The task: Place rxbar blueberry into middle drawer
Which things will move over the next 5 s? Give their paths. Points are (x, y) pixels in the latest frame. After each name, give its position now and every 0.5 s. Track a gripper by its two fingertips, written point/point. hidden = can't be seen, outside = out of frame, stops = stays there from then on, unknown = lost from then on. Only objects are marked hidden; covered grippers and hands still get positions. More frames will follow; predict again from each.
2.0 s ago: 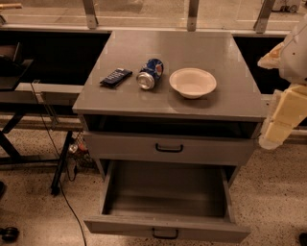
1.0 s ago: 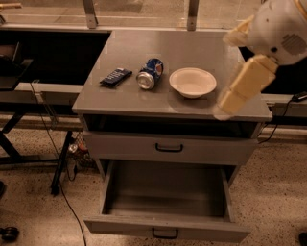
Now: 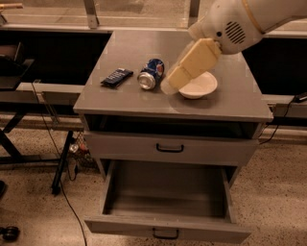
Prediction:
robot gripper with yellow fingers: (166, 90)/(189, 31) (135, 84)/(168, 38) (120, 74)/(154, 35) (112, 67)/(145, 33) (107, 66)/(136, 33) (102, 66)/(125, 36) (102, 73)/(123, 43) (98, 76)/(120, 48) (94, 79)/(118, 53) (85, 82)/(110, 53) (87, 83)/(110, 54)

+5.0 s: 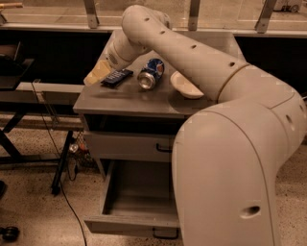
dark blue rxbar blueberry: (116, 78) (116, 78) (116, 78) (116, 78) (118, 78) (118, 77) (115, 75) (111, 75) (111, 80) (115, 89) (119, 94)
robot gripper with yellow fingers: (87, 83)/(110, 54) (90, 85)/(112, 57) (93, 86)/(115, 59) (99, 85)/(112, 66) (103, 83)/(112, 71) (104, 81)/(111, 73) (102, 79)/(108, 70) (97, 80)/(104, 71) (97, 85)/(105, 75) (102, 95)/(110, 81) (108, 102)/(114, 86)

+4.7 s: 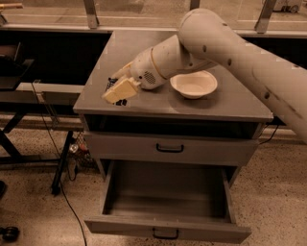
dark blue rxbar blueberry: (117, 92) (121, 96) (125, 106) (138, 131) (151, 157) (159, 170) (167, 183) (166, 182) (166, 183) (168, 186) (170, 189)
robot gripper with yellow fingers: (105, 99)/(111, 84) (110, 103)/(115, 87) (114, 114)/(118, 96) (128, 139)/(132, 122) (141, 164)/(146, 147) (150, 175)/(155, 160) (158, 186)/(164, 172) (157, 185)/(163, 172) (158, 187)/(162, 172) (161, 191)/(164, 176) (163, 193)/(166, 180)

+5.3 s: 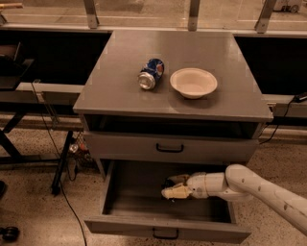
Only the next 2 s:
dark blue rxbar blueberry: (170, 190) (172, 192) (175, 194) (173, 200) (172, 207)
robot gripper with yellow fingers: (163, 194)/(166, 181) (165, 195)/(170, 183) (168, 196)/(173, 184) (170, 200)/(179, 182) (171, 204)/(186, 180)

